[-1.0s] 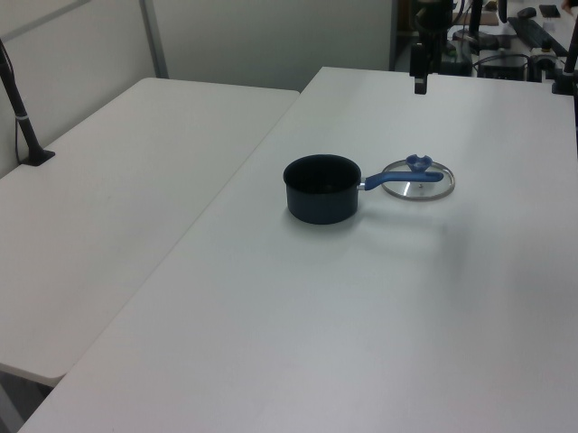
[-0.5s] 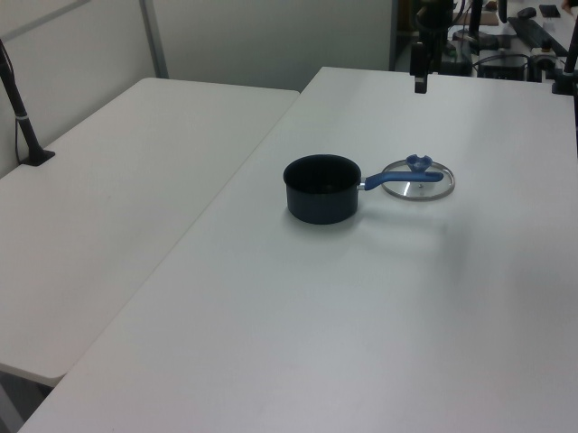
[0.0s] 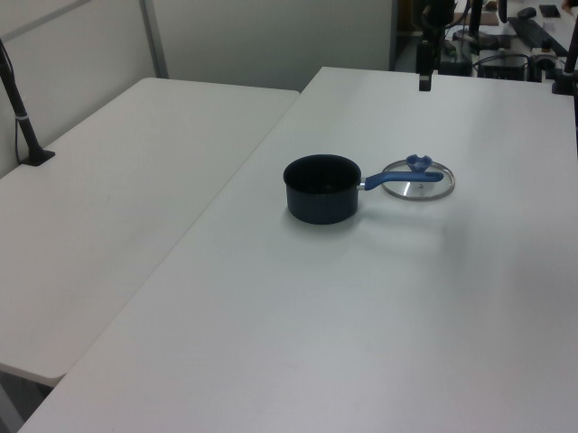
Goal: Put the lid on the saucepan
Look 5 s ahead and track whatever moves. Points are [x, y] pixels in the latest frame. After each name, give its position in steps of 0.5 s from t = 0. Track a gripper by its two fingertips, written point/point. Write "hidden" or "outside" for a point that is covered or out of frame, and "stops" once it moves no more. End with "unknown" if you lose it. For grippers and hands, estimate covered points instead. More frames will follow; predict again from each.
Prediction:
glass lid with blue knob: [418, 179] [418, 179] [418, 179] [418, 179] [417, 179] [417, 180] [417, 180] [416, 174] [404, 149] [366, 125] [328, 153]
gripper: [433, 71]/[425, 91] [438, 97]/[435, 115] [429, 138]/[429, 157] [420, 156]/[420, 173] [416, 160]/[416, 174] [417, 161]/[412, 175] [418, 163]/[413, 177] [420, 169]/[417, 180] [406, 139]/[402, 148] [369, 115]/[361, 124] [331, 149]/[321, 158]

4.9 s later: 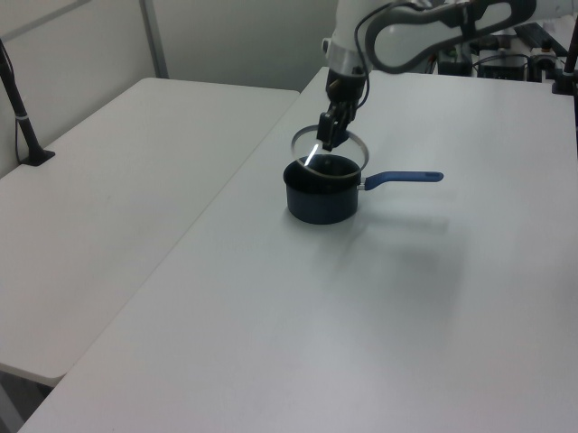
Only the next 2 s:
glass lid with blue knob: [330, 152] [322, 160] [322, 168] stops
gripper: [336, 146]/[326, 155] [327, 153]/[317, 163] [330, 157]/[316, 170] [344, 139]/[326, 155] [395, 86]/[380, 105]

